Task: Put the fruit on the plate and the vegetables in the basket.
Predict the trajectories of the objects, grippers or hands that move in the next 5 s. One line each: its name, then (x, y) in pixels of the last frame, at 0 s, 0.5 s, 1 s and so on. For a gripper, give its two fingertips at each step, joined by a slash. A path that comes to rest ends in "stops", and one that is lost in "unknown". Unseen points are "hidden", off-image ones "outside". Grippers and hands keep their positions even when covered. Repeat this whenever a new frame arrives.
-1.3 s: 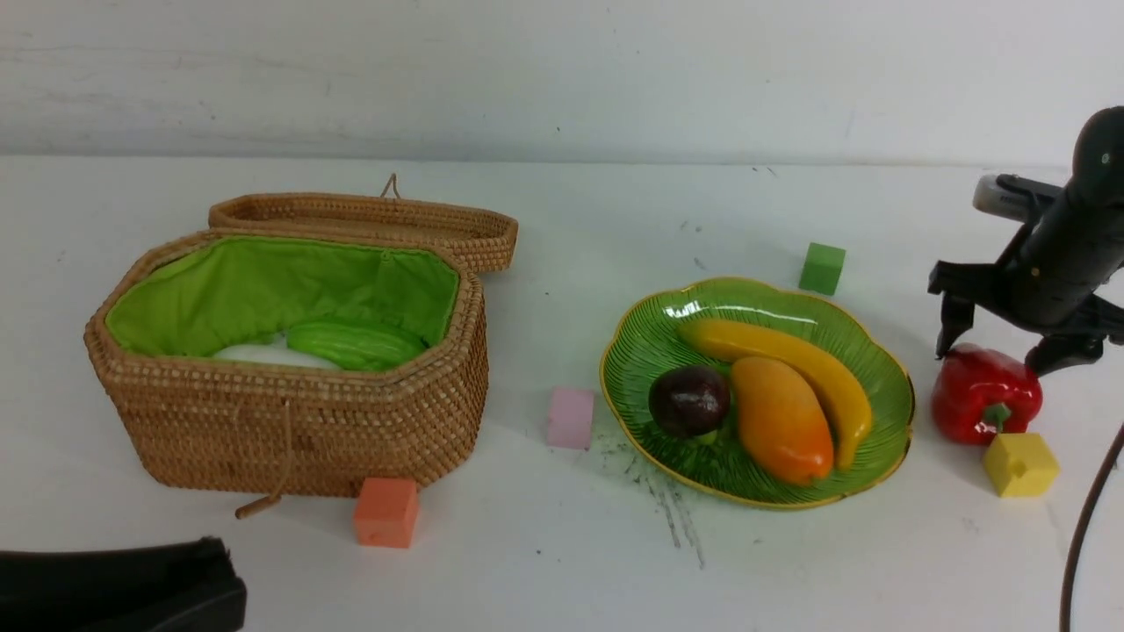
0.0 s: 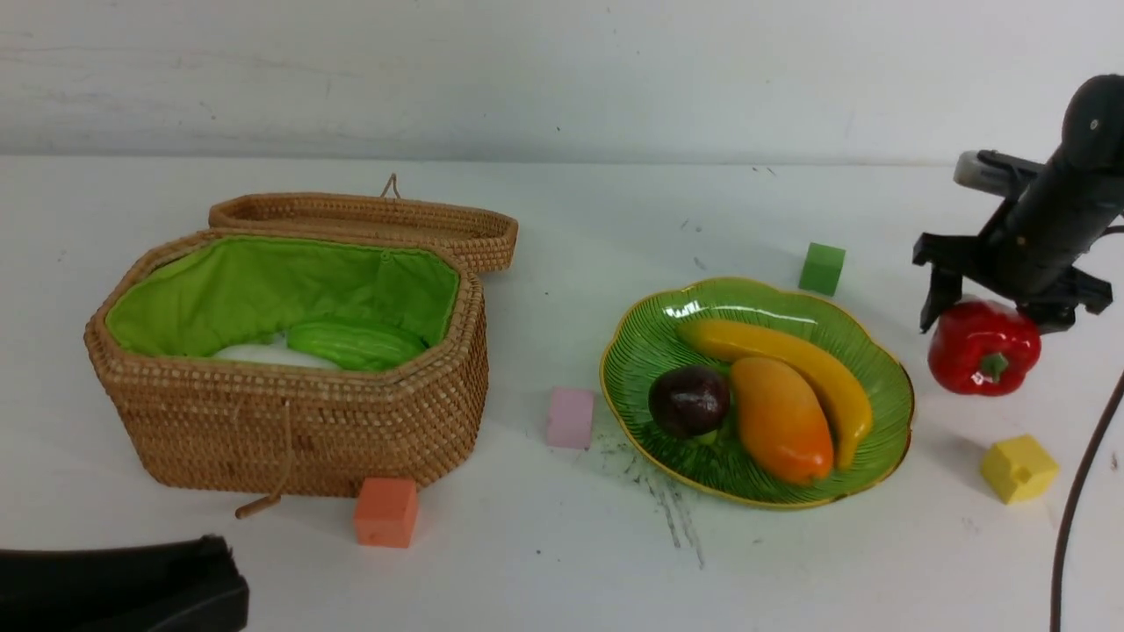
red bell pepper: (983, 348) (876, 225) (674, 201) (411, 244) (358, 261) (374, 320) (378, 334) stops
robot's left gripper: (226, 568)/(236, 592) (180, 453)/(193, 473) outside (8, 275)/(28, 282) (32, 299)/(52, 307) (39, 306)/(60, 315) (109, 381)/(128, 392) (146, 500)/(146, 500) (82, 630)/(82, 630) outside outside
robot's right gripper: (928, 326)/(997, 344) (951, 211)/(1032, 222) (391, 168)/(465, 146) (260, 196)/(336, 160) (264, 197)/(339, 162) (263, 201)/(341, 164) (436, 195)/(457, 175) (924, 169)/(926, 168) outside outside outside

